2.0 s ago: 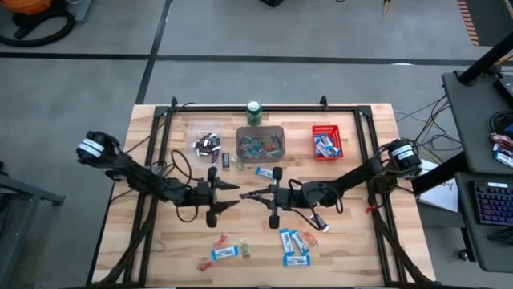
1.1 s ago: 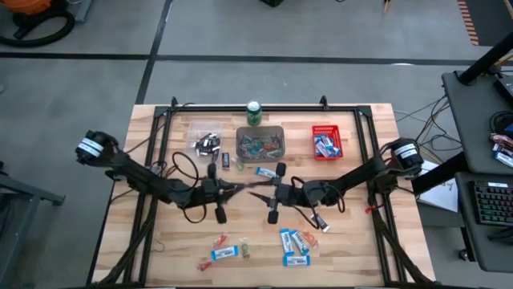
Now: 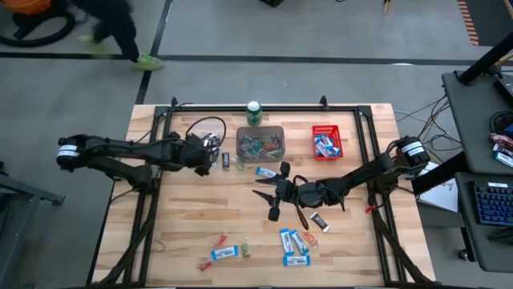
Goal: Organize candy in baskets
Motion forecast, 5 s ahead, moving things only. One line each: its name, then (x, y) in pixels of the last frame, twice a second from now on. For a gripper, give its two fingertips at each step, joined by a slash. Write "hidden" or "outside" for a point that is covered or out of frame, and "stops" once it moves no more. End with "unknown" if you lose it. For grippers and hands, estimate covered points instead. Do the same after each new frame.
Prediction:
blue and white candy bar: (267, 173) (267, 173) (267, 173) (267, 173) (267, 173) (266, 180) (263, 189) (256, 204) stops
robot's left gripper: (194, 147)/(196, 149) (202, 145)/(206, 150) (228, 162)/(231, 168) (230, 172)/(231, 180) (235, 172)/(237, 180) (242, 177)/(244, 184) (248, 196)/(248, 202) (247, 199)/(247, 208) (249, 201)/(249, 210) (249, 204)/(249, 204) (249, 203)/(249, 203)
robot's right gripper: (253, 190)/(256, 181) (264, 190)/(266, 183) (274, 197)/(277, 190) (272, 185)/(274, 178) (272, 180)/(275, 173) (272, 178)/(274, 176) (267, 191)/(267, 191) (264, 206)/(264, 206) (260, 207)/(260, 206) (260, 207)/(260, 205) (259, 210)/(259, 198)

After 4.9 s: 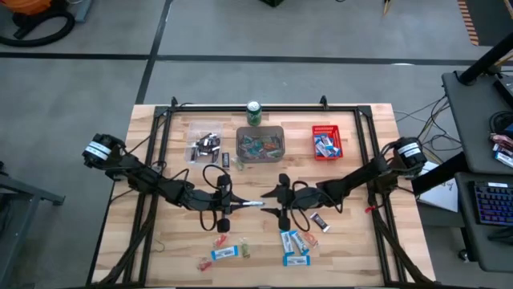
blue and white candy bar: (252, 203) (253, 202) (261, 192) hidden hidden hidden hidden hidden (324, 140) stops
robot's left gripper: (249, 204)/(249, 204) (249, 202)/(249, 203) (249, 199)/(249, 203) (238, 181)/(240, 191) (239, 181)/(241, 191) (236, 182)/(238, 192) (236, 180)/(240, 188) (239, 173)/(243, 180) (237, 167)/(241, 173) stops
robot's right gripper: (261, 209)/(261, 198) (256, 207)/(256, 202) (258, 202)/(258, 201) (301, 147)/(302, 146) (326, 137)/(329, 136) (318, 140)/(324, 138) (302, 150)/(307, 147) (300, 152)/(305, 148) stops

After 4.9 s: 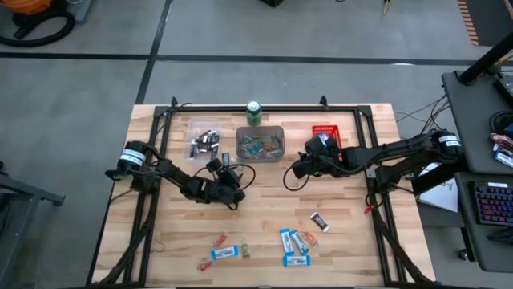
green candy in clear wrapper: (239, 165) (239, 165) (238, 166) hidden hidden hidden hidden (243, 196) (243, 196) hidden hidden
robot's left gripper: (237, 168)/(241, 174) (237, 168)/(241, 174) (240, 171)/(240, 172) (248, 198)/(248, 198) (251, 198)/(251, 198) (246, 206)/(246, 208) (231, 208)/(229, 218) (221, 205)/(219, 216) (221, 205)/(219, 216) (220, 190)/(220, 202) (219, 189)/(220, 201)
robot's right gripper: (299, 153)/(304, 150) (299, 154)/(304, 151) (299, 155)/(304, 152) (294, 168)/(298, 164) (274, 196)/(277, 191) (259, 198)/(263, 194) (244, 204)/(249, 200) (243, 199)/(248, 196) (246, 199)/(247, 197) (261, 182)/(261, 181) (269, 142)/(269, 142)

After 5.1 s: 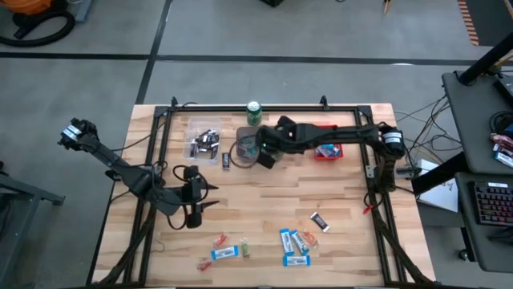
robot's left gripper: (218, 189)/(219, 201) (218, 191)/(220, 201) (218, 221)/(220, 232) (218, 230)/(219, 241) (217, 228)/(219, 238) (219, 229)/(219, 229) (227, 215)/(227, 215) (221, 222)/(221, 225) (218, 219)/(217, 229) (216, 223)/(216, 224) (229, 208)/(229, 208)
robot's right gripper: (268, 141)/(269, 141) (271, 144)/(274, 138) (279, 172)/(280, 166) (292, 195)/(293, 188) (294, 197)/(295, 190) (292, 196)/(293, 189) stops

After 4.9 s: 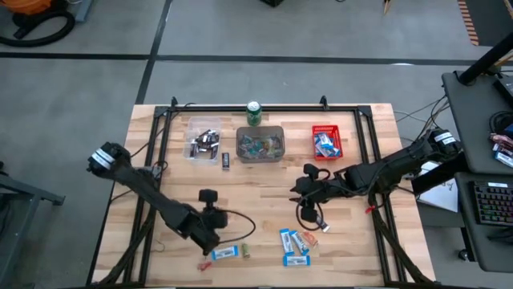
red candy in clear wrapper: hidden hidden (256, 171) (258, 160) (261, 152) stops
robot's left gripper: (223, 214)/(223, 214) (246, 203)/(246, 203) (257, 176)/(257, 176) (255, 143)/(255, 144) (254, 142)/(257, 148) (254, 167)/(256, 173) (238, 175)/(240, 181) (238, 179)/(240, 185) (238, 182)/(241, 188) (239, 183)/(241, 189) (234, 205)/(234, 212)
robot's right gripper: (290, 199)/(291, 192) (290, 200)/(290, 193) (289, 201)/(289, 194) (287, 201)/(287, 194) (286, 201)/(287, 194) (296, 204)/(298, 198) (314, 216)/(317, 211) (322, 219)/(324, 213) (323, 227)/(324, 220) (317, 225)/(319, 219) (315, 216)/(317, 213)

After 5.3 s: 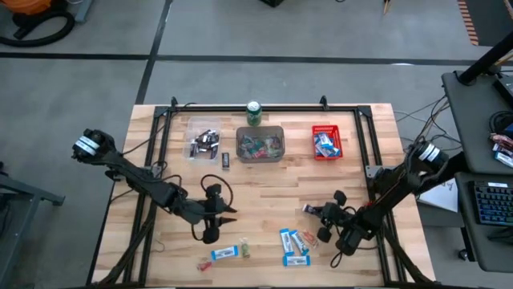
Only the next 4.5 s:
dark chocolate bar with white ends: (313, 210) (306, 207) (289, 204) (274, 203) (267, 209) stops
robot's left gripper: (236, 213)/(236, 219) (237, 209)/(238, 216) (240, 198)/(241, 205) (246, 202)/(248, 212) (253, 201)/(255, 210) (252, 204)/(254, 214) (252, 204)/(254, 213) (252, 203)/(254, 212) (252, 204)/(254, 213) (259, 205)/(261, 215)
robot's right gripper: (312, 211)/(313, 209) (306, 206)/(306, 206) (293, 204)/(293, 203) (275, 200)/(275, 200) (265, 206)/(265, 206) (264, 207)/(264, 207) (267, 205)/(267, 205) (266, 203)/(266, 203) (271, 201)/(271, 201) (271, 202)/(271, 202)

